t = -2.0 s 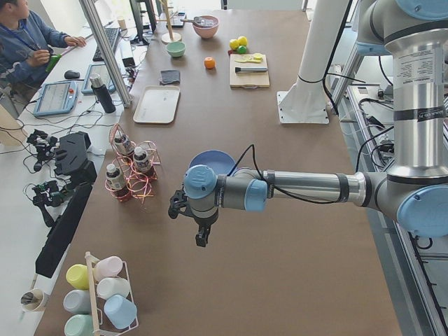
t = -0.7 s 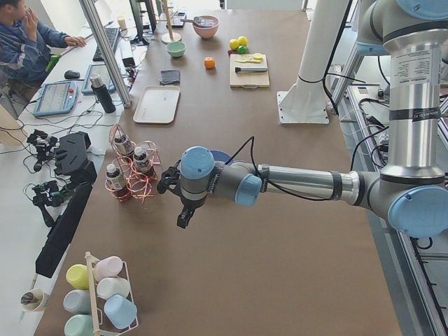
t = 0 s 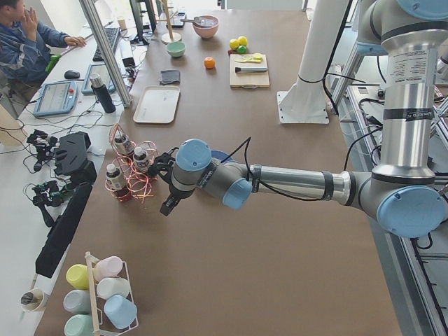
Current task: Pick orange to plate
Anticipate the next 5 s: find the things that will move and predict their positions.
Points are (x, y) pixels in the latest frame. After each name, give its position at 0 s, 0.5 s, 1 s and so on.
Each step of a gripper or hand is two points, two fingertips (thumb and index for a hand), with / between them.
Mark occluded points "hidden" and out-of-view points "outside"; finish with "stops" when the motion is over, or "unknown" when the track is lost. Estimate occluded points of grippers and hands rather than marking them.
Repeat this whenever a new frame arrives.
blue plate: (213, 169) (213, 169) (213, 169) (213, 169) (211, 156) (209, 138) (205, 114) (205, 99) (211, 99) (218, 100) (219, 100)
human hand on the left: (25, 15)/(31, 8) (25, 15)/(28, 8) (25, 15)/(29, 8) (25, 15)/(29, 8) (25, 15)/(29, 8) (25, 15)/(29, 8) (25, 15)/(29, 8) (28, 17)/(32, 11) (35, 21)/(39, 17) (43, 26)/(47, 22) (42, 26)/(46, 23)
robot's left gripper: (168, 212)/(184, 193) (180, 200)/(189, 180) (196, 198)/(201, 179) (207, 200)/(211, 183) (211, 194)/(213, 185) (212, 173)/(213, 172) (205, 133)/(205, 133) (210, 110)/(210, 109) (219, 113)/(219, 113) (216, 116)/(216, 110) (200, 124)/(202, 108)
robot's right gripper: (218, 7)/(216, 0) (213, 10)/(213, 3) (211, 19)/(212, 13) (211, 21)/(211, 15) (211, 21)/(211, 15) (210, 21)/(211, 14) (210, 21)/(211, 14) (210, 21)/(211, 15) (210, 21)/(211, 15) (208, 24)/(209, 18) (203, 34)/(204, 27)

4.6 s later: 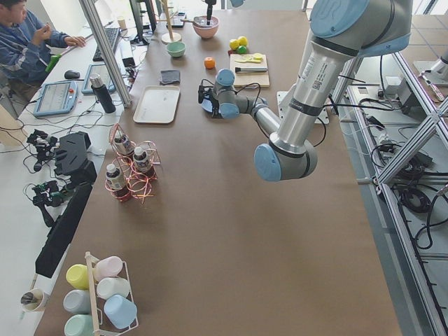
orange: (209, 63) (209, 63) (209, 63) (209, 63) (209, 64) (208, 68) (207, 72) (209, 80) (215, 94) (217, 99) (217, 99)
robot's left gripper: (213, 117)/(213, 107) (194, 127)/(196, 111) (174, 160)/(182, 142) (182, 177)/(189, 158) (183, 177)/(191, 157) (183, 176)/(191, 156) (183, 176)/(191, 156) (185, 178)/(193, 158) (188, 182)/(195, 162) (190, 192)/(196, 171) (197, 225)/(202, 203)
robot's right gripper: (207, 26)/(208, 19) (202, 38)/(204, 30) (201, 49)/(203, 41) (203, 58)/(206, 50) (205, 66)/(207, 58) (207, 69)/(209, 61) (205, 76)/(207, 69) (205, 95)/(209, 87) (212, 104)/(216, 96) (212, 101)/(217, 92) (196, 73)/(202, 65)

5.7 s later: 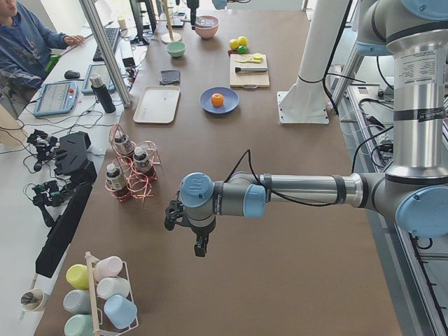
human hand on the right: (76, 45)/(83, 45) (56, 34)/(60, 31) (37, 23)/(37, 18) (23, 14)/(20, 8) (21, 13)/(18, 7) (20, 12)/(16, 5) (21, 11)/(17, 3) (21, 11)/(18, 3) (21, 11)/(18, 3) (21, 13)/(18, 6) (22, 14)/(19, 8)
robot's right gripper: (193, 30)/(193, 23) (209, 9)/(207, 2) (224, 6)/outside (228, 7)/outside stops

